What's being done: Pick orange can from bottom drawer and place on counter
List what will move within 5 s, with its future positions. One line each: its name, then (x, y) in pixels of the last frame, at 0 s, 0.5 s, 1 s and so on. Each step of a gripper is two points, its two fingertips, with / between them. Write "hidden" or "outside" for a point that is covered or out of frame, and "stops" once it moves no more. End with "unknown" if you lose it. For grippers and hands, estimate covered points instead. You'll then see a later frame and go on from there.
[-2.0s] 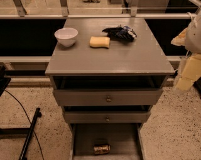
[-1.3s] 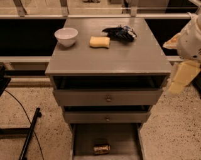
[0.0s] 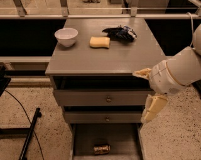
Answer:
gripper with yellow fingers: (133, 74)/(143, 122) (127, 86)/(139, 131) (126, 89)/(139, 132) (125, 92)/(138, 133) (123, 100)/(135, 138) (121, 107)/(131, 143) (119, 113)/(126, 146) (116, 119)/(121, 151) (110, 129)/(115, 159) (108, 132)/(114, 159) (108, 132)/(113, 159)

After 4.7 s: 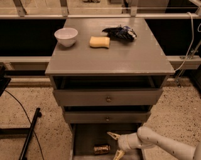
orange can: (102, 149) (102, 149) (102, 149) (102, 149) (102, 149) (102, 149) (101, 149) (100, 148) (102, 144) (104, 139) (106, 134)
gripper with yellow fingers: (107, 132)/(113, 159) (109, 132)/(113, 159) (111, 132)/(113, 159) (109, 134)/(111, 159) (107, 136)/(110, 158) (106, 139)/(107, 157) (104, 141)/(105, 154) (104, 141)/(105, 152) (106, 136)/(107, 148) (107, 131)/(109, 144) (109, 126)/(112, 140)

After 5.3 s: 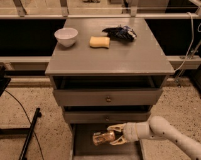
orange can: (104, 138) (100, 135) (95, 131) (92, 120) (93, 94) (95, 73) (100, 62) (102, 56) (109, 44) (116, 46) (119, 52)
gripper with yellow fingers: (107, 129)/(110, 143) (103, 126)/(107, 140) (98, 121)/(104, 136) (95, 108)/(103, 124) (96, 81)/(103, 99) (99, 59)/(105, 80) (104, 49)/(109, 69) (107, 44)/(110, 64) (117, 33)/(116, 53) (125, 37)/(120, 54) (129, 46)/(122, 60)

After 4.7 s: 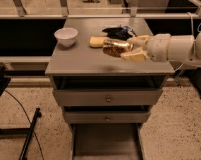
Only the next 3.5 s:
orange can: (118, 48) (120, 54) (122, 57) (123, 57) stops
gripper with yellow fingers: (127, 41)/(121, 56) (129, 48)/(122, 61) (131, 51)/(123, 63) (132, 51)/(124, 63) (133, 50)/(124, 63) (135, 48)/(123, 66) (141, 45)/(123, 72) (148, 43)/(129, 74)

